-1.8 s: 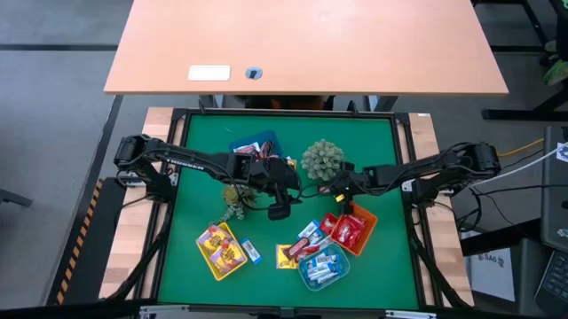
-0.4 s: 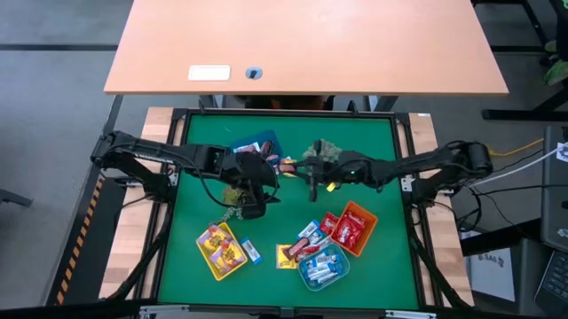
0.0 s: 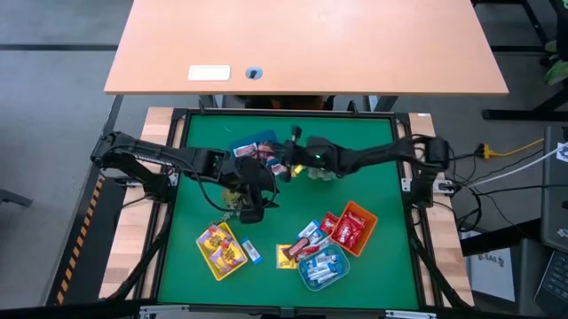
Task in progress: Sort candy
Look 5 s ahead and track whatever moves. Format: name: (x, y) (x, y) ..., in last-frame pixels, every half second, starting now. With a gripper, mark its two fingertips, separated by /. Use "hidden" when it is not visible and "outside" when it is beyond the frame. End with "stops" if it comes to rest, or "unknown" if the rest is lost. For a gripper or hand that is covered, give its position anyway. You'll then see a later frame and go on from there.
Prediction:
brown candy bar: (264, 148) (260, 145) (263, 152) (261, 154) (259, 156) (257, 158) hidden hidden hidden hidden (256, 158)
yellow candy packet: (288, 167) (288, 167) (288, 167) hidden hidden hidden hidden hidden hidden hidden (288, 216)
robot's left gripper: (279, 194)/(278, 206) (279, 194)/(278, 206) (279, 194)/(278, 206) (282, 186)/(281, 199) (299, 175)/(299, 187) (297, 166)/(298, 176) (292, 167)/(293, 177) (290, 169)/(291, 177) (291, 173)/(291, 174) (298, 180)/(298, 180) (274, 227)/(274, 227)
robot's right gripper: (268, 152)/(269, 147) (261, 148)/(263, 142) (263, 152)/(265, 138) (293, 159)/(293, 143) (330, 173)/(328, 156) (332, 177)/(329, 160) (332, 179)/(328, 162) (332, 179)/(328, 162) (335, 180)/(331, 164) (343, 183)/(339, 166) (352, 203)/(348, 187)

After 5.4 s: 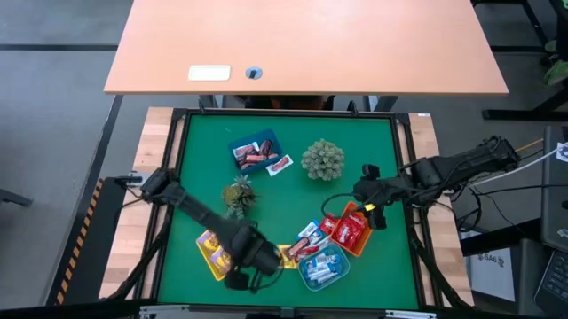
orange bin of red candy: (353, 229) (353, 229) (353, 229) (353, 229) (354, 228) (358, 230) (359, 229) (359, 229) (359, 229) (360, 229) (366, 228)
robot's left gripper: (243, 258)/(243, 258) (230, 265)/(230, 267) (241, 249)/(242, 257) (258, 244)/(259, 252) (261, 239)/(263, 247) (263, 237)/(264, 245) (267, 236)/(267, 243) (267, 235)/(268, 243) (270, 228)/(271, 235) stops
robot's right gripper: (353, 211)/(352, 195) (356, 212)/(356, 197) (358, 220)/(357, 206) (364, 215)/(367, 201) (364, 216)/(366, 207) (365, 212)/(365, 211) (362, 209)/(362, 207) (365, 214)/(364, 203) (338, 218)/(335, 206) (330, 232)/(324, 221) (331, 234)/(325, 224)

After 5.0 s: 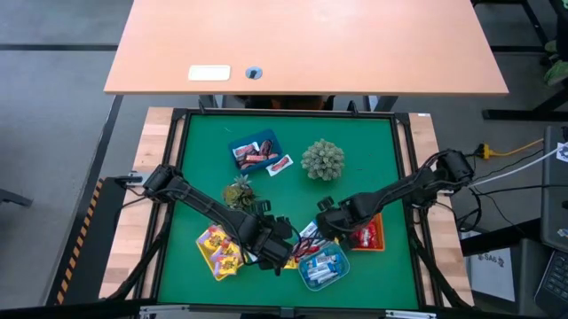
robot's left gripper: (273, 227)/(275, 235) (274, 228)/(275, 235) (274, 228)/(275, 235) (275, 228)/(276, 236) (275, 228)/(277, 236) (275, 228)/(277, 236) (279, 230)/(280, 238) (292, 237)/(295, 250) (291, 240)/(294, 252) stops
robot's right gripper: (331, 234)/(325, 224) (335, 231)/(329, 222) (331, 227)/(331, 226) (326, 226)/(326, 225) (345, 226)/(344, 225) (367, 231)/(367, 230) (372, 230)/(370, 226) (374, 234)/(368, 222) stops

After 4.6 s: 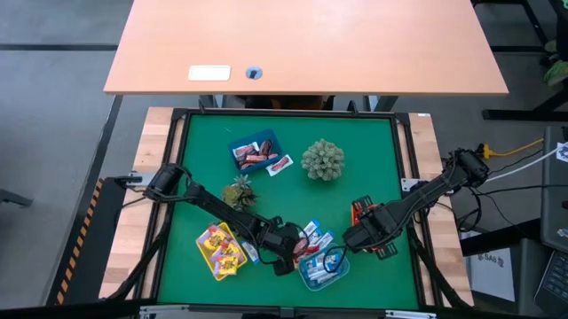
brown candy bar: (296, 248) (296, 247) (296, 234) (292, 194) (288, 160) hidden hidden (261, 147) stops
robot's left gripper: (292, 244)/(295, 255) (291, 245)/(293, 253) (294, 242)/(296, 248) (292, 196)/(294, 202) (282, 154)/(284, 160) (259, 147)/(262, 153) (256, 141)/(261, 150) (254, 144)/(260, 153) (241, 132)/(247, 142) stops
robot's right gripper: (371, 235)/(366, 223) (369, 236)/(364, 224) (369, 236)/(364, 224) (368, 235)/(363, 223) (361, 230)/(355, 219) (349, 228)/(343, 218) (329, 216)/(323, 205) (296, 188)/(293, 176) (287, 175)/(286, 165) stops

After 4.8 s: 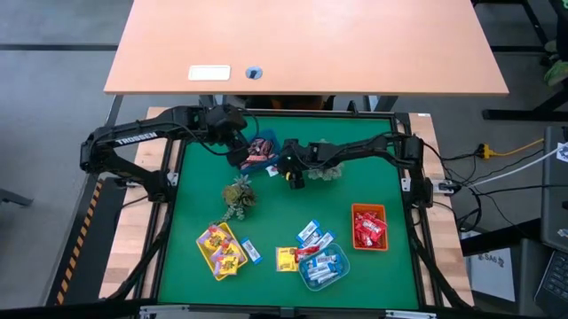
white and red candy bar: (280, 166) (280, 168) (280, 171) (280, 174) (271, 166) (263, 158) (262, 150) (264, 148) stops
robot's left gripper: (240, 132)/(246, 142) (241, 131)/(247, 142) (241, 131)/(247, 142) (241, 131)/(247, 142) (242, 131)/(248, 142) (242, 131)/(248, 142) (242, 131)/(248, 142) (242, 131)/(248, 141) (242, 131)/(248, 142) (245, 141)/(250, 152) (253, 155)/(256, 168)
robot's right gripper: (284, 170)/(282, 160) (286, 179)/(284, 169) (287, 180)/(285, 170) (285, 176)/(284, 171) (279, 171)/(278, 166) (269, 160)/(268, 155) (266, 148)/(266, 142) (266, 151)/(266, 138) (279, 168)/(276, 152) (318, 227)/(309, 213) (321, 237)/(311, 223)

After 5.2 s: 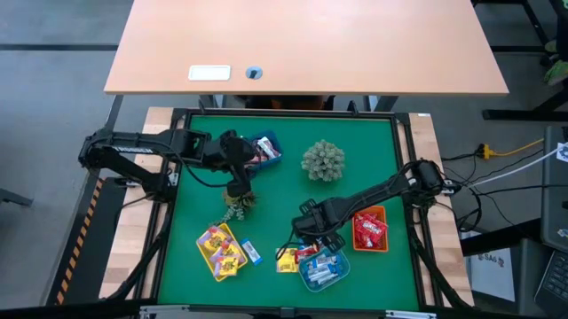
robot's right gripper: (321, 236)/(312, 222) (317, 230)/(307, 218) (316, 229)/(307, 217) (314, 232)/(304, 219) (313, 234)/(304, 221) (315, 236)/(305, 224) (313, 234)/(309, 229) (313, 234)/(308, 228) (311, 233)/(307, 227) (324, 248)/(319, 242) (329, 263)/(325, 256)

